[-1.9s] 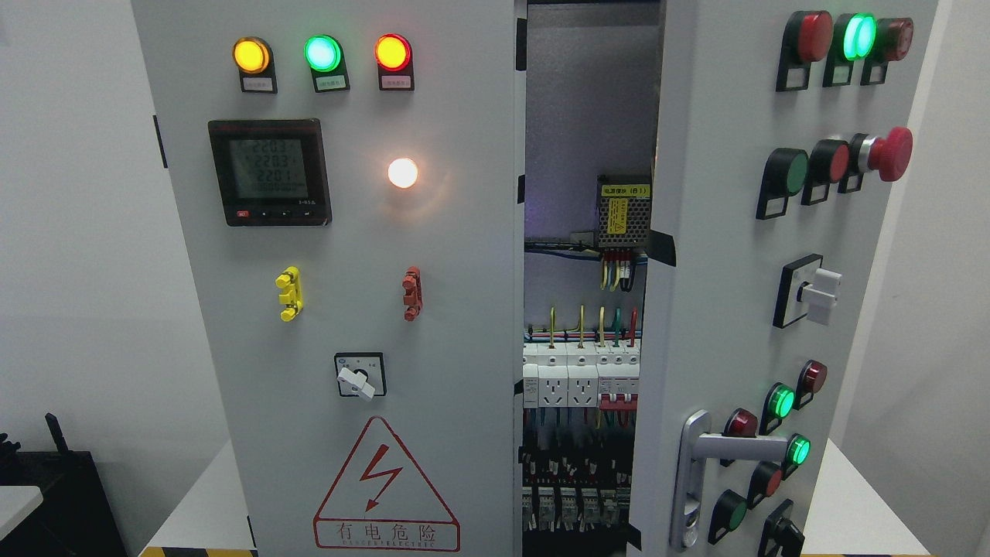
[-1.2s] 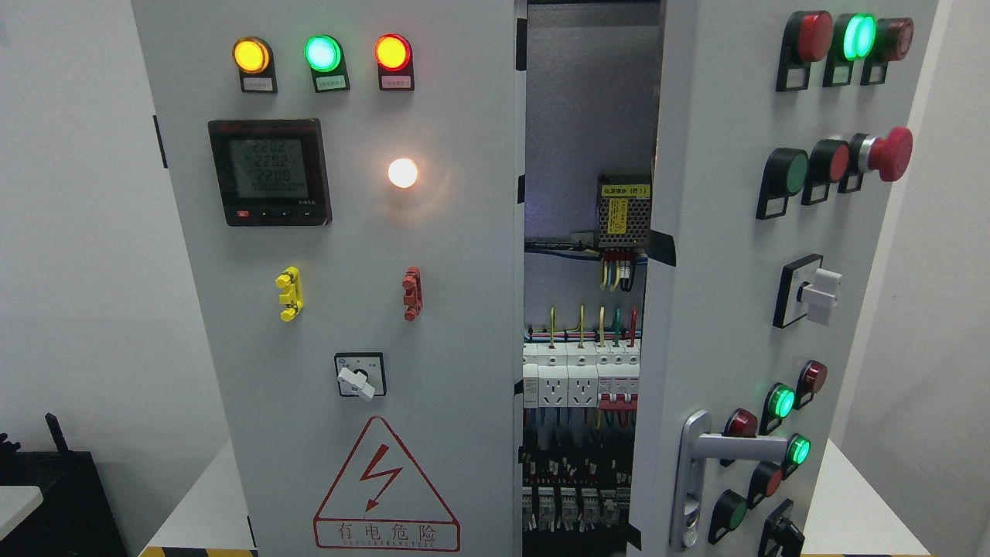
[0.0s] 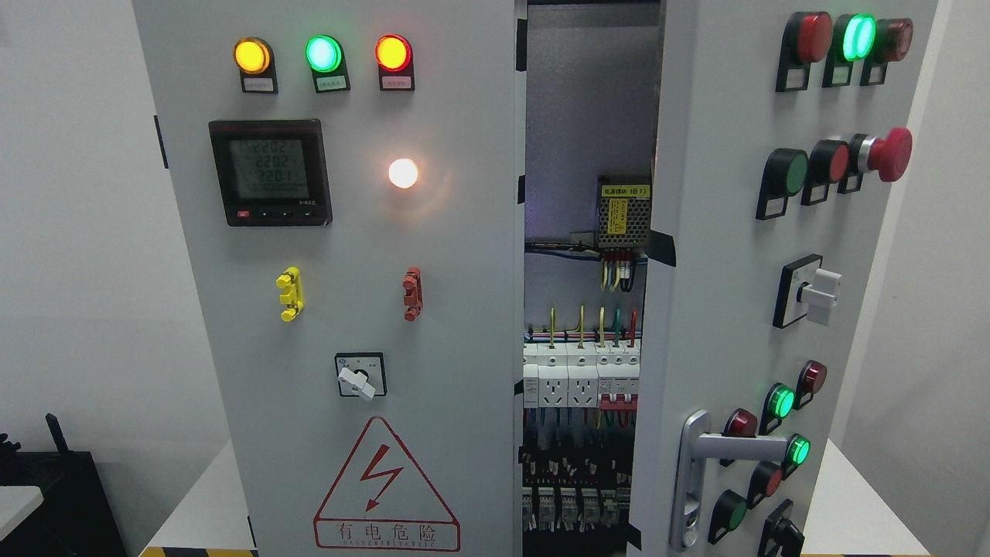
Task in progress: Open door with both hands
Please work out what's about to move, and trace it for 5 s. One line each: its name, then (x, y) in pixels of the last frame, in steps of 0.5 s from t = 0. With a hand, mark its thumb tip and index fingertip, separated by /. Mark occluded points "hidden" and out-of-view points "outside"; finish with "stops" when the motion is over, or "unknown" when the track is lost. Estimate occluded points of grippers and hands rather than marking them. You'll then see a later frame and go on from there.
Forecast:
left robot hand: outside outside outside outside outside outside (89, 428)/(225, 428) (147, 322)/(304, 342) (244, 268)/(389, 315) (381, 219)/(506, 285) (507, 212)/(619, 288)

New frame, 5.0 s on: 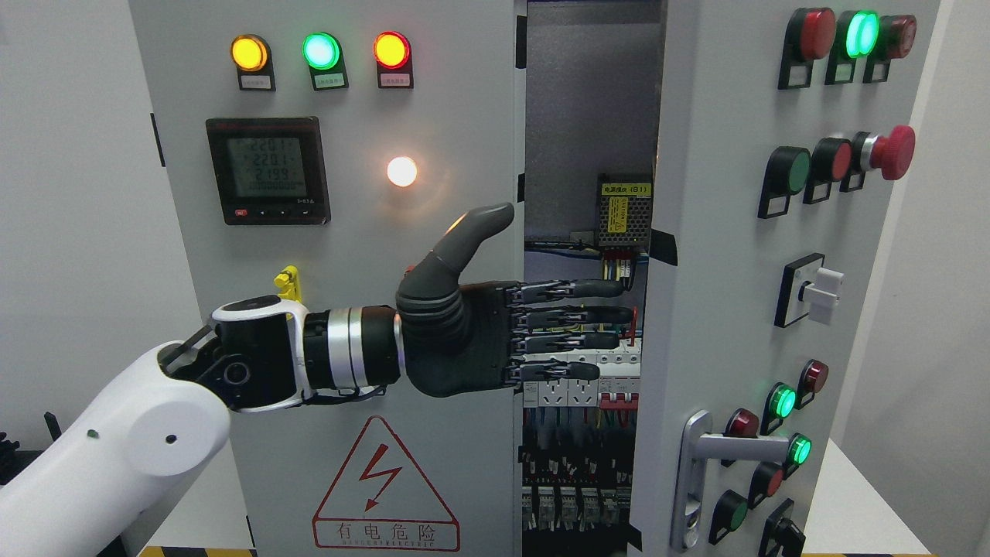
grey cabinet door with push buttons and lever handle: (780, 266) (780, 266) (818, 269) (900, 278) (913, 294) (917, 299) (922, 304) (926, 309) stops
left robot hand: (509, 212)/(620, 288) (615, 206)/(707, 292) (679, 206)/(783, 296) (771, 218)/(892, 319) (866, 234)/(988, 343) (906, 244)/(988, 347) (946, 255)/(988, 350) (987, 266)/(988, 353) (988, 308)/(988, 385) (988, 350)/(988, 418) (904, 321)/(984, 395)

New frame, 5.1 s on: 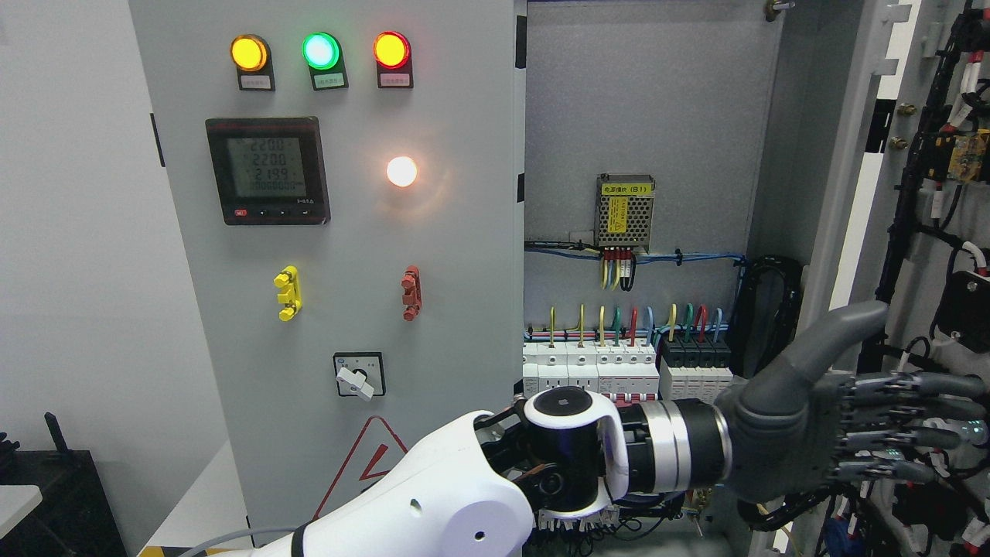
left robot hand: (882, 311)/(982, 387) (681, 399)/(766, 450) (585, 467)/(664, 520) outside outside outside outside outside outside outside outside

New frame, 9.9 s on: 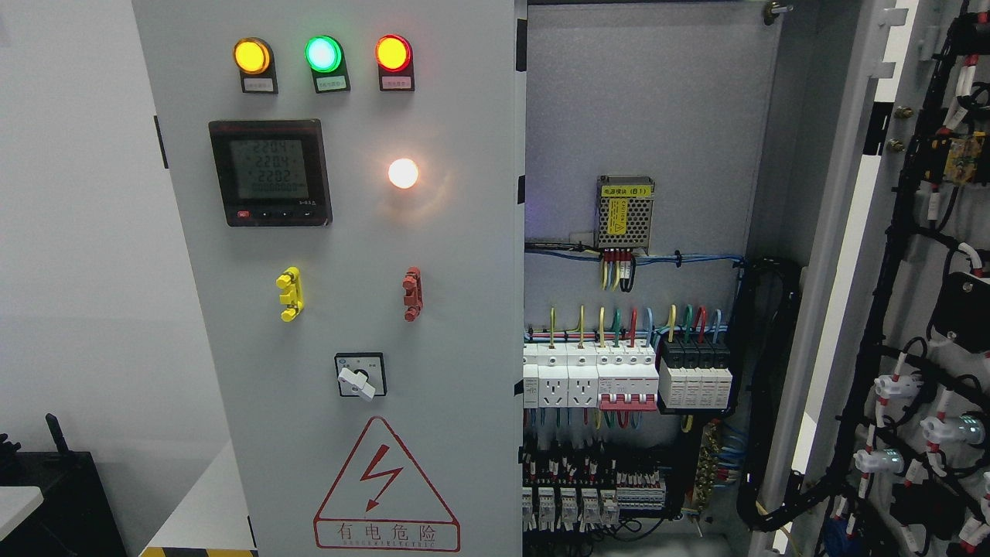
right robot hand: outside outside outside outside outside outside (626, 555)/(593, 526) (622, 554)/(586, 508) (616, 522)/(583, 482) (607, 494)/(574, 460) (596, 471)/(561, 443)

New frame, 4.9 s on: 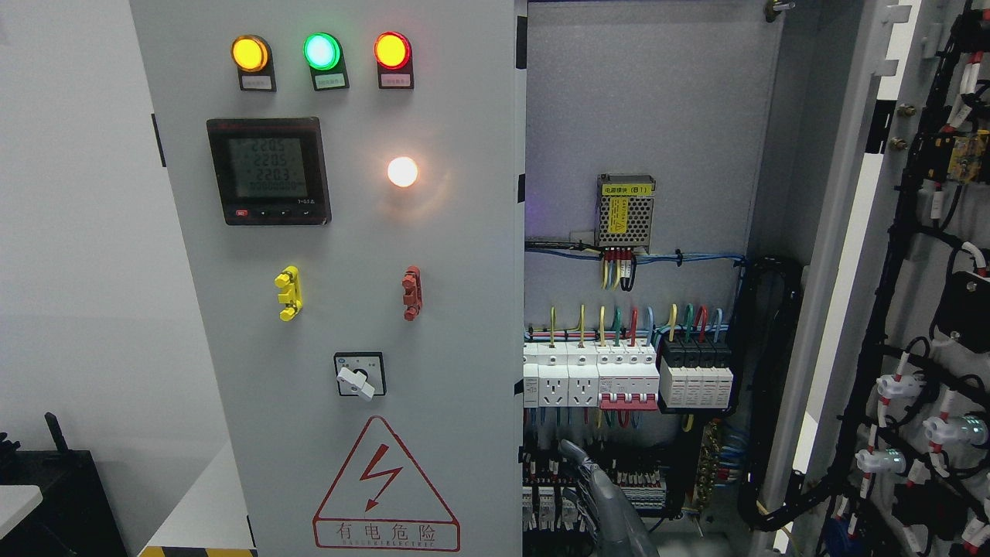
right robot hand: (597, 473)/(563, 444) (591, 462)/(554, 436) (588, 452)/(549, 430) (590, 447)/(551, 429) (592, 444)/(554, 428) (590, 439)/(551, 424) (583, 438)/(546, 422) (579, 438)/(538, 424) (574, 435)/(532, 422) (571, 433)/(527, 420) (569, 429)/(524, 417)

